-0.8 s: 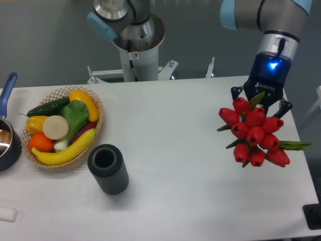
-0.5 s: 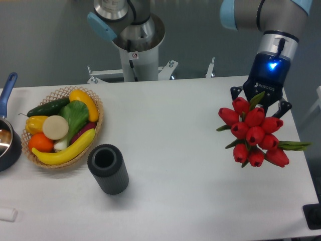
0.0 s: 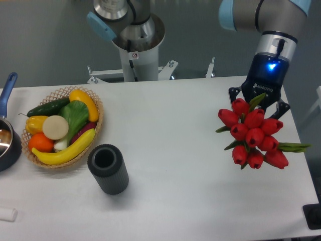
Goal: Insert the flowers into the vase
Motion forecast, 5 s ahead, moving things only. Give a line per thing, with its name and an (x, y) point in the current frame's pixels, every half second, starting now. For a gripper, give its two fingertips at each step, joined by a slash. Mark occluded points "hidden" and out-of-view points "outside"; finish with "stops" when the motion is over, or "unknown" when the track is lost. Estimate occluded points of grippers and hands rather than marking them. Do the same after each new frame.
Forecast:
red tulip bouquet: (255, 136) (210, 143) (154, 130) (100, 109) (69, 103) (66, 109) (72, 122) (84, 134) (95, 145) (98, 149) (100, 156)
gripper: (251, 138)/(239, 135) (213, 154)/(202, 149) (165, 146)/(155, 138) (108, 129)/(101, 119) (75, 125)/(70, 115) (74, 132)/(69, 122) (77, 139)/(72, 129) (86, 152)/(81, 142) (98, 158)/(92, 148) (99, 161)/(93, 151) (103, 167)/(96, 156)

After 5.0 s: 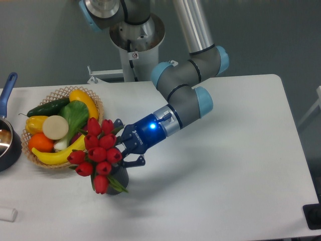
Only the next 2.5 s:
gripper: (103, 167)/(96, 156) (115, 174)/(98, 145) (125, 171)/(106, 145) (169, 159)/(144, 140) (235, 135)/(203, 125) (269, 108)/(235, 103)

